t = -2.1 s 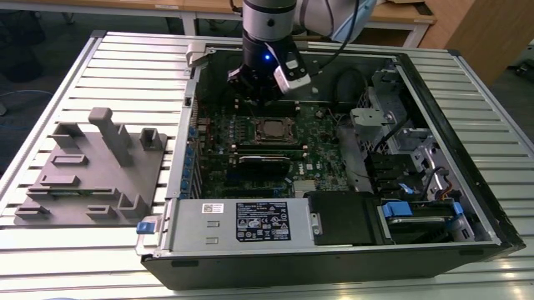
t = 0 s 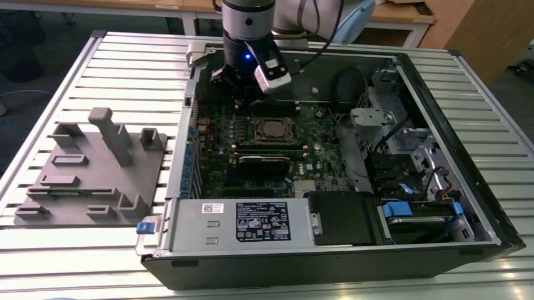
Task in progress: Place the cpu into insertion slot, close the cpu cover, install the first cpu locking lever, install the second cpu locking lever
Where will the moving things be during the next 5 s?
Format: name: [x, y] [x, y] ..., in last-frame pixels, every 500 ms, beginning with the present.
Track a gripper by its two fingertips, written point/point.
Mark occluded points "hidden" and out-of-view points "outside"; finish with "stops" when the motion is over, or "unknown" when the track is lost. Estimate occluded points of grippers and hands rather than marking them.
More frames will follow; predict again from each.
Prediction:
gripper: [246, 114]/[246, 114] [245, 114]/[244, 114] [244, 111]/[244, 111] [243, 111]/[242, 110] [241, 108]/[241, 108] [240, 104]/[240, 104] [240, 103]/[240, 103] [239, 102]/[238, 102] [238, 99]/[238, 99] stops

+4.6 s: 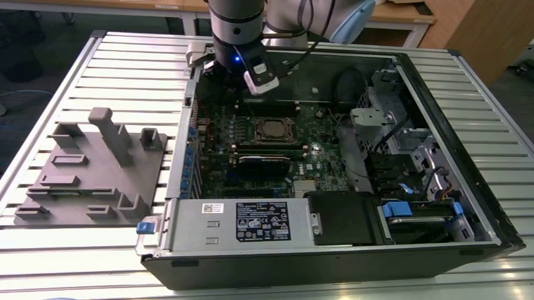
metal cpu locking lever: [249, 105] [250, 104] [252, 104] [255, 103] [258, 103] [263, 106] [270, 110] stops
gripper: [239, 98]/[238, 98] [241, 98]/[241, 98] [246, 98]/[245, 98] [250, 98]/[249, 98] [253, 99]/[253, 99] [255, 99]/[255, 99] [257, 99]/[257, 99] [257, 99]/[257, 99] [257, 101]/[257, 101] stops

